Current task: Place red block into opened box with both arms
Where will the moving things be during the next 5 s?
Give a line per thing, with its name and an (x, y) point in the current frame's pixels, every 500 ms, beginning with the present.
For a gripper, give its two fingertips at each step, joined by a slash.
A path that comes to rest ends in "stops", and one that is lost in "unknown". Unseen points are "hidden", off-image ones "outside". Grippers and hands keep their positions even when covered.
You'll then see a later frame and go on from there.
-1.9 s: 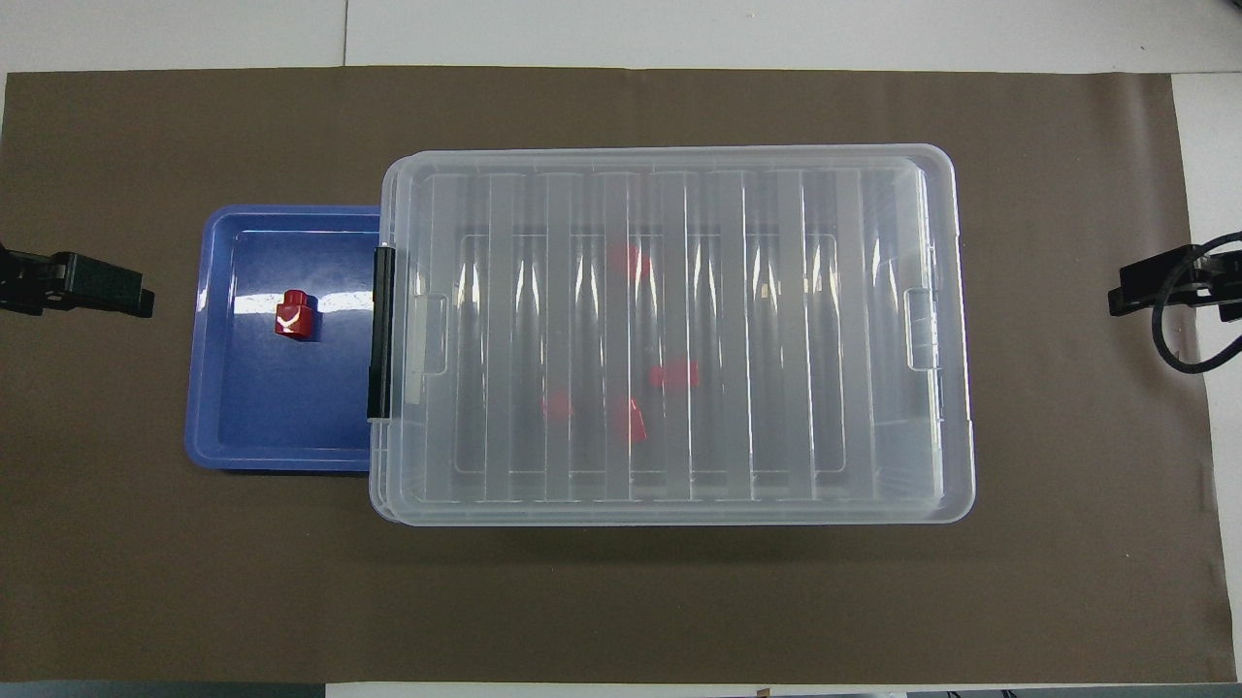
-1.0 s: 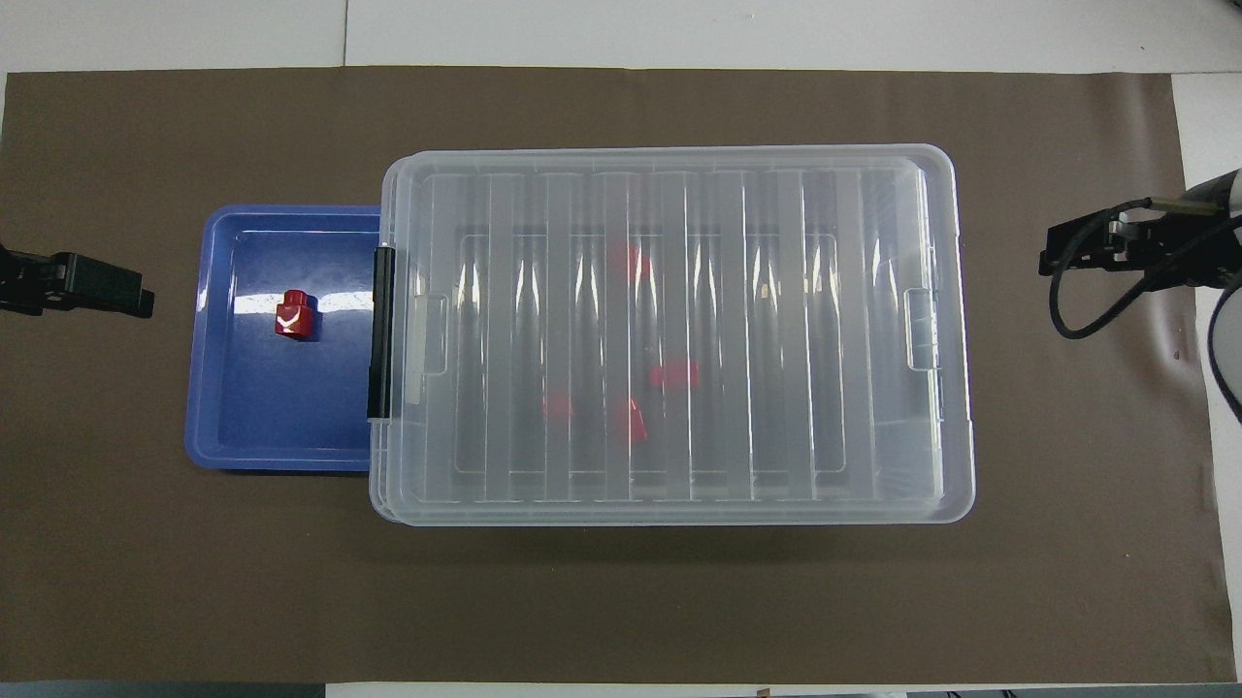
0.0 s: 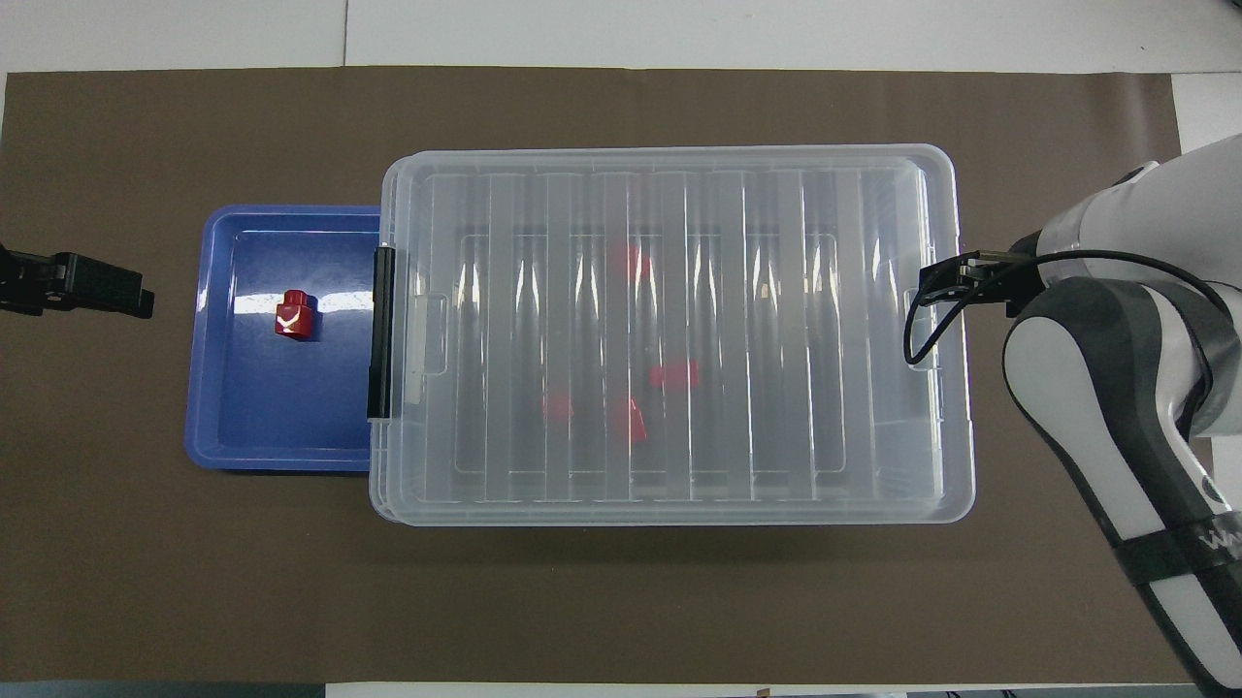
clear plastic lid: (681, 335) (698, 335) (752, 335) (800, 336) (847, 339) (870, 339) stops
robot's left gripper: (134, 301)/(29, 300) (134, 301)/(29, 300) (134, 301)/(29, 300) (134, 301)/(29, 300) (155, 274)/(54, 273) (229, 287)/(144, 280) (294, 298)/(221, 290) (317, 302)/(249, 294) (325, 307)/(260, 300) (319, 315)/(252, 308) (320, 320)/(254, 313)
robot's right gripper: (1007, 304)/(929, 295) (1040, 305)/(961, 301) (1098, 299)/(1019, 300) (1144, 297)/(1064, 301) (1195, 301)/(1115, 309) (1218, 304)/(1137, 314) (1228, 295)/(1146, 306) (1231, 278)/(1145, 291) (1211, 274)/(1118, 283) (1206, 274)/(1113, 282) (1195, 276)/(1100, 283)

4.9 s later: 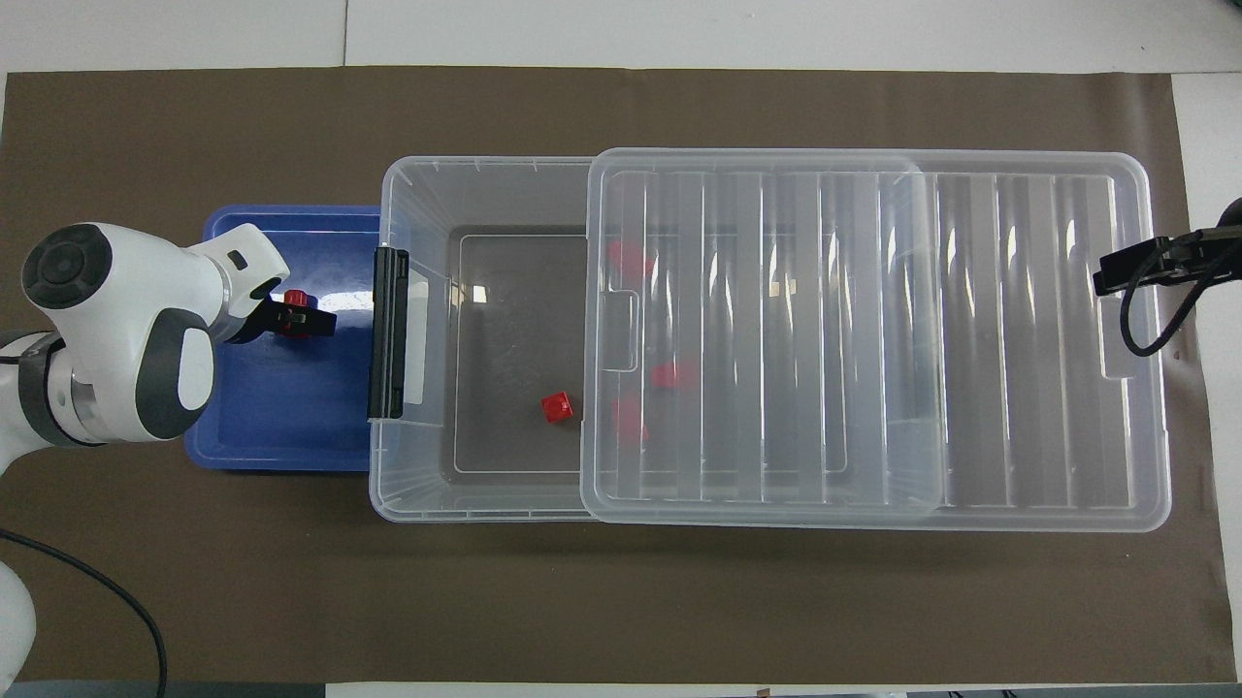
red block: (293, 314) (293, 314) (296, 313) (243, 290) (244, 279) (394, 304) (505, 310) (522, 310) stops
robot's left gripper: (320, 321)/(254, 314) (318, 320)/(260, 314) (303, 317)/(279, 314) (249, 296)/(221, 293) (229, 289)/(196, 285) (407, 311)/(374, 312) (508, 309)/(479, 314) (525, 311)/(500, 315) (536, 301)/(503, 307) (542, 283)/(470, 295) (458, 296)/(371, 310)
robot's right gripper: (1200, 274)/(1106, 282) (1193, 295)/(1094, 298) (1166, 300)/(1065, 302) stops

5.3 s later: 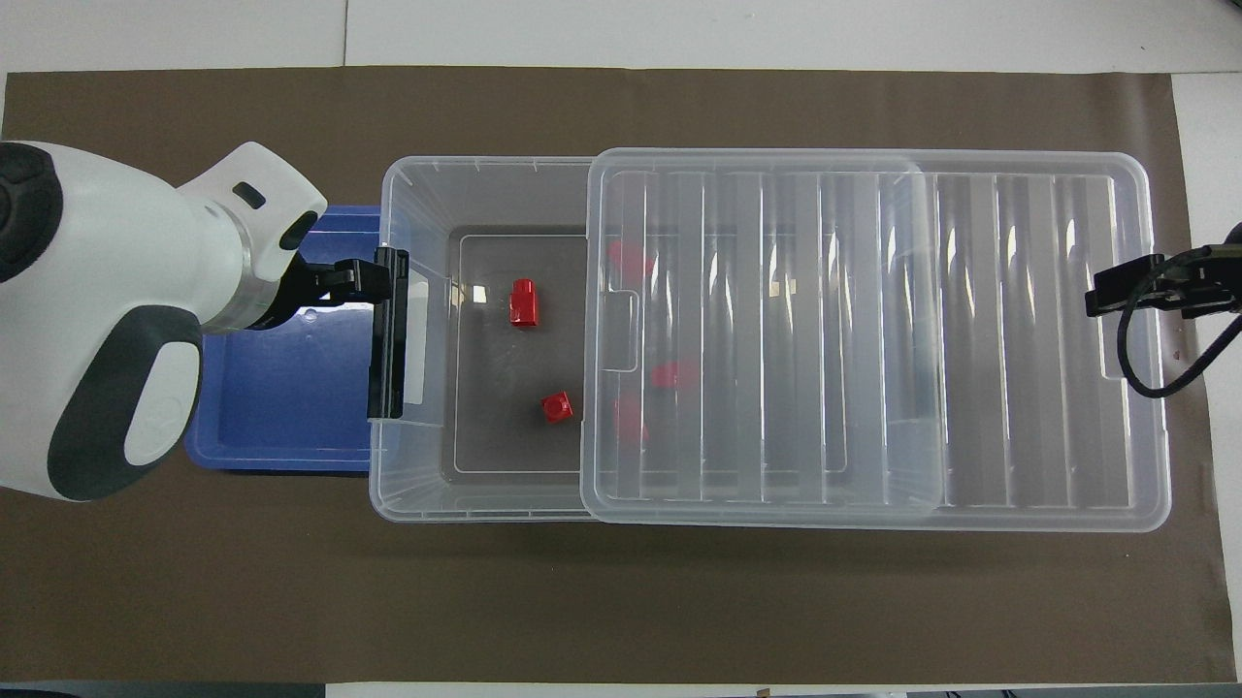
clear plastic lid: (875, 339) (875, 339) (875, 339) (874, 339) (830, 337) (763, 334) (709, 335) (678, 335) (666, 335) stops
robot's left gripper: (367, 286)/(277, 296) (236, 273)/(140, 279) (175, 275)/(73, 283) (162, 294)/(61, 298) stops
robot's right gripper: (1188, 303)/(1094, 302) (1195, 312)/(1186, 312) (1204, 320)/(1203, 320) (1174, 325)/(1173, 325) (1122, 317)/(1122, 317) (1047, 311)/(1046, 311) (993, 312)/(992, 312) (968, 314)/(967, 314) (957, 315)/(956, 315) (1003, 314)/(1002, 313) (1111, 333)/(1059, 322)

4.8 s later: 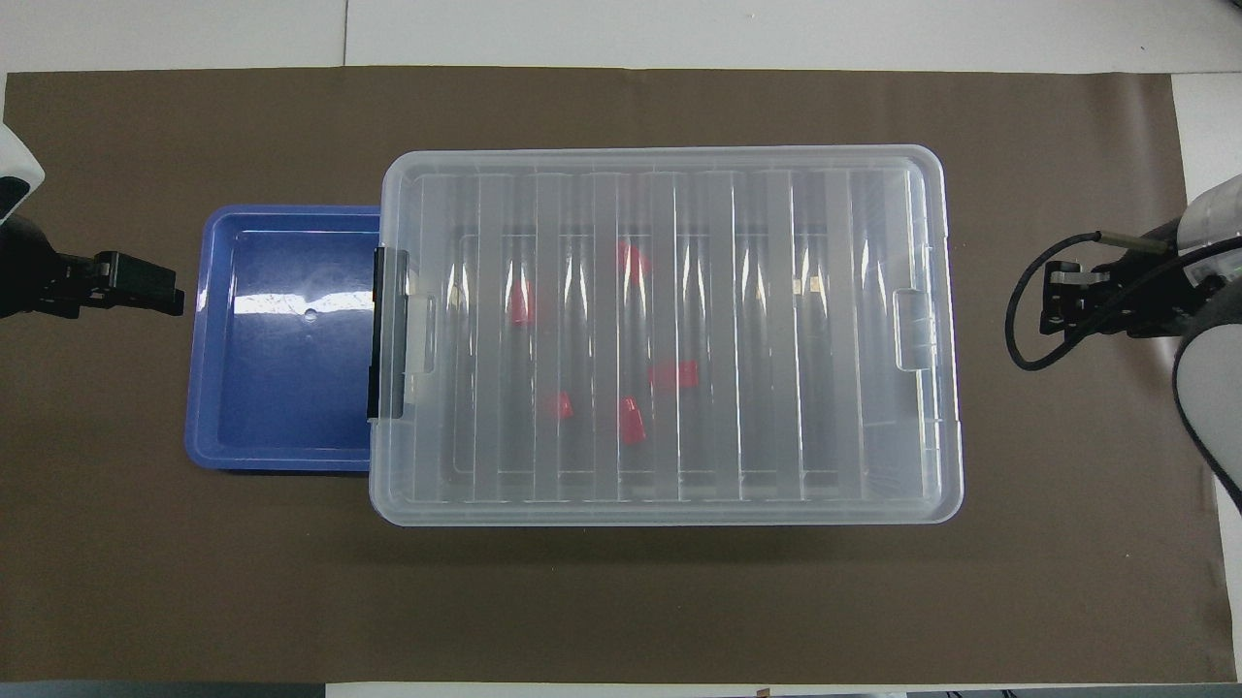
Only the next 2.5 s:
robot's right gripper: (1069, 325)/(1050, 321) (1161, 334)/(1064, 312) (1198, 315)/(1097, 300) (1240, 318)/(1140, 310) (1233, 315)/(1131, 309) outside/(1139, 311)

